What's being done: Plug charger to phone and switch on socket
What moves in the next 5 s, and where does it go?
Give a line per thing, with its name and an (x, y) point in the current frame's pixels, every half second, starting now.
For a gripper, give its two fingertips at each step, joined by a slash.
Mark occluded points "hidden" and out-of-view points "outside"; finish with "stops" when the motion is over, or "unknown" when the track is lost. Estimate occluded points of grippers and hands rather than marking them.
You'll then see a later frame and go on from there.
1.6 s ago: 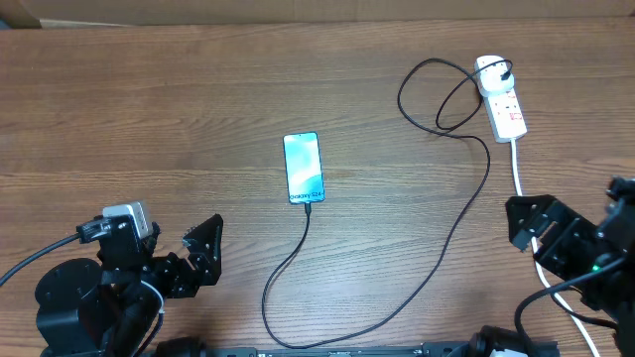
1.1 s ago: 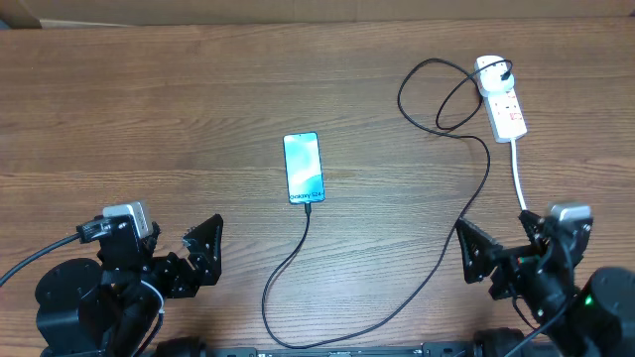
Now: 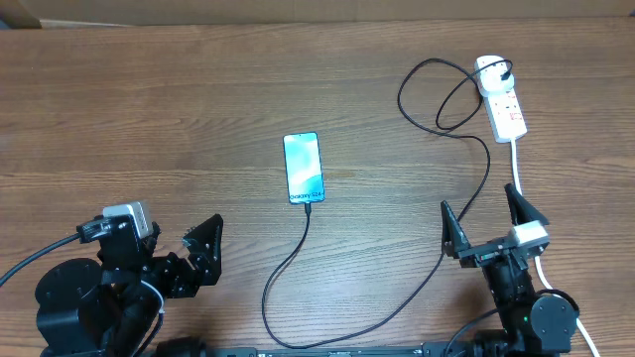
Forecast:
robot's left gripper: (160, 226)/(215, 220) (160, 226)/(215, 220) (160, 226)/(215, 220) (160, 226)/(215, 220) (160, 226)/(215, 220) (160, 226)/(215, 220) (163, 234)/(218, 227) (164, 246)/(219, 238) (167, 247)/(225, 250) (182, 223)/(237, 236) (184, 209)/(239, 225)

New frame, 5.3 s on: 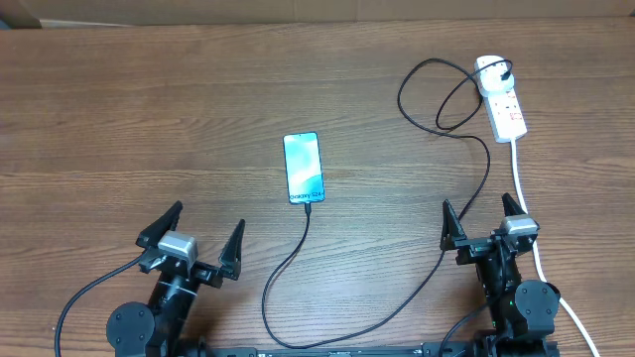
robot's left gripper: (183, 204)/(238, 220) (170, 197)/(228, 210) (172, 198)/(227, 207) (168, 209)/(220, 210) (162, 210)/(215, 210) (150, 214)/(204, 208) stops

